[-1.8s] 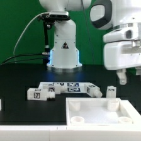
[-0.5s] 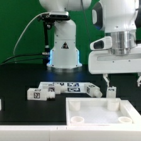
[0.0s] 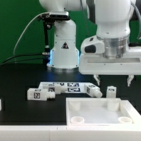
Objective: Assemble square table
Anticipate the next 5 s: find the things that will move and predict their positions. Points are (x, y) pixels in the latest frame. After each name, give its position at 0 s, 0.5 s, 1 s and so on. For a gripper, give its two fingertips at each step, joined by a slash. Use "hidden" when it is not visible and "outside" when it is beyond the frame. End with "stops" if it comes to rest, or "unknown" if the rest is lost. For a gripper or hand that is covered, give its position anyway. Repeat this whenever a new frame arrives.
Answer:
white table leg with markers: (111, 92) (111, 92) (111, 92) (111, 92) (111, 92) hidden hidden (119, 82) (122, 74) (121, 77) (125, 82)
white table leg with markers: (93, 90) (93, 90) (93, 90) (93, 90) (93, 90) (90, 89) (86, 89) stops
gripper: (103, 85)/(125, 86) (104, 82)/(126, 83) (101, 88)/(123, 86) (104, 87)/(126, 88) (103, 92)/(123, 93) (106, 92)/(122, 93) (110, 88)/(119, 88) (113, 81)/(123, 81) (115, 73)/(126, 71) (114, 73)/(126, 71) (115, 76)/(127, 74)

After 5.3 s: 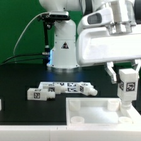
white table leg with markers: (128, 88) (127, 97) (127, 103) (127, 105) (127, 105) (127, 105) (127, 105) (130, 105) (127, 106) (127, 106) (126, 106)
gripper: (119, 82)/(131, 81) (118, 91)/(130, 90) (120, 97)/(131, 95) (119, 100)/(130, 99) (114, 102)/(135, 99) (119, 96)/outside (124, 98)/outside (125, 98)/(139, 97) (120, 98)/(132, 100) (120, 97)/(135, 100) (120, 96)/outside

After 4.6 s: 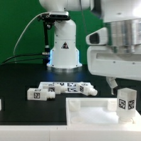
white table leg with markers: (126, 106) (126, 105) (125, 105) (125, 105) (124, 103) (124, 103) (124, 103) (124, 103) (124, 103) (123, 104) (126, 106)
gripper: (119, 95)/outside (120, 97)/outside (117, 103)/(140, 97) (122, 102)/(138, 98) (131, 100)/(131, 100) (133, 94)/(133, 94) (122, 96)/(138, 91) (120, 96)/(132, 87) (117, 102)/(129, 93) (119, 99)/(126, 96) (120, 101)/(132, 99)

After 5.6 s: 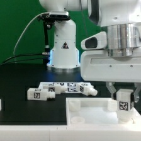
white table leg with markers: (125, 106) (126, 106) (127, 106) (127, 106) (127, 106) (128, 106) (128, 107) (128, 107) (127, 107) stops
gripper: (119, 100)/(131, 101) (121, 100)/(130, 102) (125, 99)/(133, 103) (118, 98)/outside (117, 99)/outside (124, 99)/(138, 99) (128, 98)/(136, 101) (125, 98)/(136, 100) (117, 99)/outside (114, 101)/outside (120, 101)/(133, 102)

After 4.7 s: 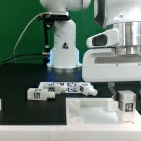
gripper: (118, 101)/(138, 101) (119, 100)/(131, 102) (120, 99)/(124, 102) (116, 96)/(134, 102) (112, 98)/(139, 101) (120, 98)/(140, 99) (124, 97)/(135, 100) (128, 98)/(132, 101) (120, 97)/(138, 103) (117, 99)/outside (118, 102)/(138, 103)

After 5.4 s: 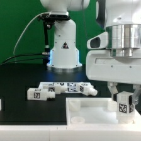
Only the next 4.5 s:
gripper: (119, 102)/(132, 103) (122, 100)/(128, 104) (125, 101)/(124, 104) (123, 92)/(122, 99) (121, 87)/(120, 93) (117, 84)/(119, 89) (111, 81)/(123, 85) (103, 79)/(119, 82) (101, 81)/(122, 83) (93, 82)/(115, 82)

